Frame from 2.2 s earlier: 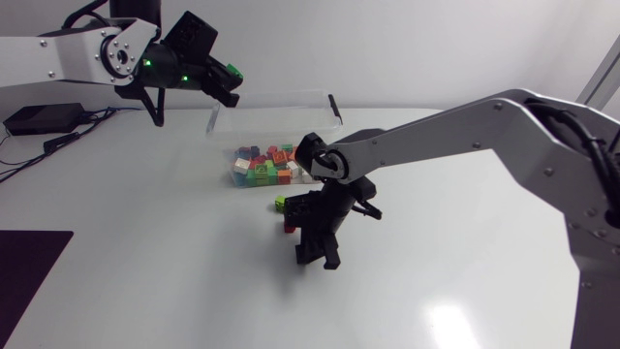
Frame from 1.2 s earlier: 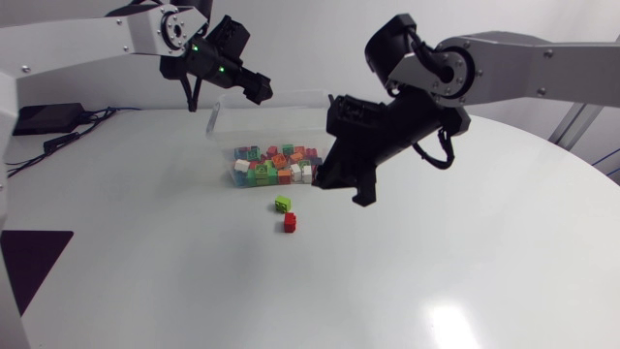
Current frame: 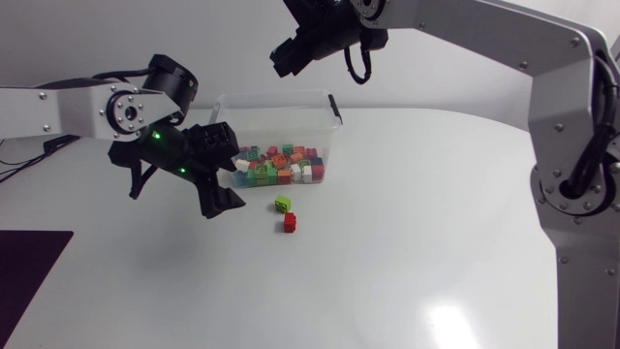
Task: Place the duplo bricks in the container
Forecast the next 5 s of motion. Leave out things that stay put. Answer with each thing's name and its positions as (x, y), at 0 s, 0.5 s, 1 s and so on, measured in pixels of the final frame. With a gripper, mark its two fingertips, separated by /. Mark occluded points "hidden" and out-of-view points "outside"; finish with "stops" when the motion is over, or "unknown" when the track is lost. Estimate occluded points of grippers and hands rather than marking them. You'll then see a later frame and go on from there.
black duplo brick: (279, 55) (283, 123) (286, 162) stops
lime green duplo brick: (282, 204) (282, 204) (282, 204) (282, 204) (282, 204) (280, 207) (269, 192) (254, 171) (240, 150) (231, 114) (228, 85)
robot's left gripper: (235, 173)/(244, 211) (262, 191)/(265, 228) (282, 192)/(279, 227) (287, 192)/(281, 221) (286, 200)/(281, 216) (285, 206)/(280, 228) (284, 214)/(281, 228) (256, 216)/(254, 227) (241, 153)/(244, 165) (233, 109)/(240, 118) (228, 87)/(236, 95)
robot's right gripper: (275, 69)/(285, 61) (280, 118)/(304, 97) (305, 197)/(323, 166) (307, 249)/(322, 212) (305, 248)/(320, 212) (306, 256)/(320, 218) (303, 263)/(317, 223) (294, 269)/(303, 228) (291, 262)/(290, 223) (301, 250)/(292, 217) (292, 243)/(282, 219)

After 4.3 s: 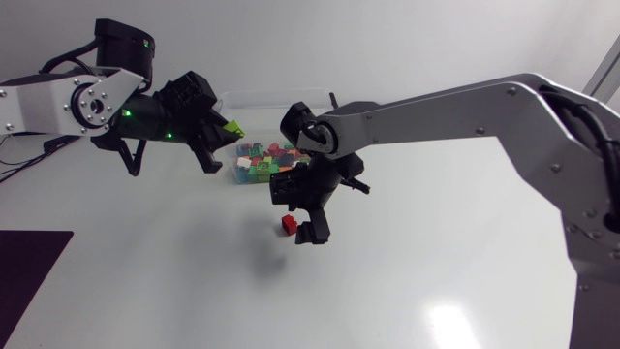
lime green duplo brick: (232, 131) (229, 89) (227, 78) (230, 71) (252, 147) (243, 153) stops
red duplo brick: (289, 225) (289, 225) (290, 226) (299, 221) (311, 152) (306, 96) (293, 76) (301, 142) (304, 159) stops
robot's left gripper: (235, 132)/(240, 142) (229, 93)/(237, 101) (227, 83)/(235, 91) (230, 75)/(239, 82) (238, 77)/(256, 86) (224, 75)/(253, 90) (195, 62)/(231, 81) (164, 69)/(204, 94) (93, 83)/(147, 114) (46, 117)/(109, 149) (37, 155)/(102, 180)
robot's right gripper: (299, 251)/(292, 215) (295, 243)/(285, 215) (294, 244)/(286, 227) (301, 234)/(296, 222) (306, 167)/(305, 153) (300, 106)/(304, 93) (287, 70)/(296, 59) (275, 97)/(297, 73) (348, 50)/(392, 15) (441, 72)/(508, 36) (525, 118)/(607, 90)

